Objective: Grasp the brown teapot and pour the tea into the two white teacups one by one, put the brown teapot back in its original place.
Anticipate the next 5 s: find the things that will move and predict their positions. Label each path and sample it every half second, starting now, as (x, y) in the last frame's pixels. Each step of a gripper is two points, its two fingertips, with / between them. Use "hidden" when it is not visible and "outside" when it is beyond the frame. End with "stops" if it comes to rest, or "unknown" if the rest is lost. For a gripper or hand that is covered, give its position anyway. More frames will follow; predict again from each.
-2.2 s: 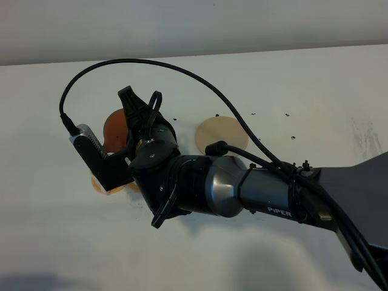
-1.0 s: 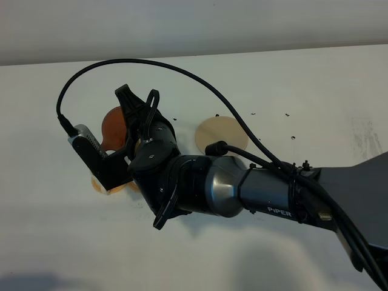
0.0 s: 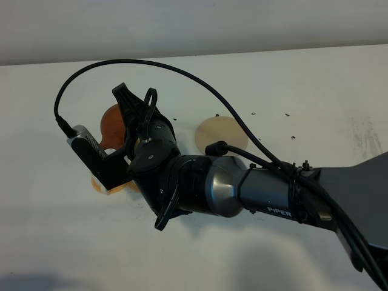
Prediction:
brown teapot: (125, 127) (125, 128) (125, 128) (124, 129) (124, 132) (122, 130) (122, 130) (121, 128) (123, 131) (123, 132) (124, 137)
black robot gripper: (152, 127)/(147, 119) (152, 127)/(147, 119) (151, 127)/(147, 119) (150, 126)/(145, 118) (150, 128)/(145, 120) (149, 125)/(144, 118) (148, 122)/(142, 115) (147, 119)/(141, 112) (148, 121)/(142, 114) (148, 121)/(142, 114) (150, 131)/(144, 123)

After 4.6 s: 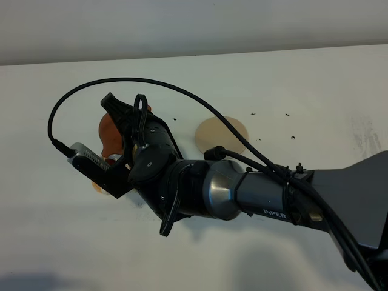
brown teapot: (123, 132) (124, 138) (125, 144) (118, 148) (101, 183) (89, 210) (101, 213) (114, 212) (142, 144) (203, 110) (218, 123)
black robot gripper: (148, 121)/(142, 114) (150, 133)/(145, 126) (152, 145)/(148, 138) (145, 159)/(144, 150) (129, 198)/(131, 188) (117, 226)/(121, 217) (126, 230)/(131, 221) (136, 230)/(141, 222) (163, 163)/(169, 156) (221, 130)/(227, 124) (234, 142)/(241, 137)

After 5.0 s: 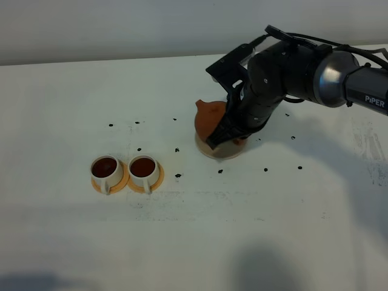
brown teapot: (218, 123) (219, 125) (219, 130) stops
black robot gripper: (234, 142)/(241, 137) (234, 144)/(241, 139) (232, 149)/(240, 144) (230, 151)/(244, 144) (249, 151)/(262, 143) (278, 151)/(290, 144) outside outside outside outside outside

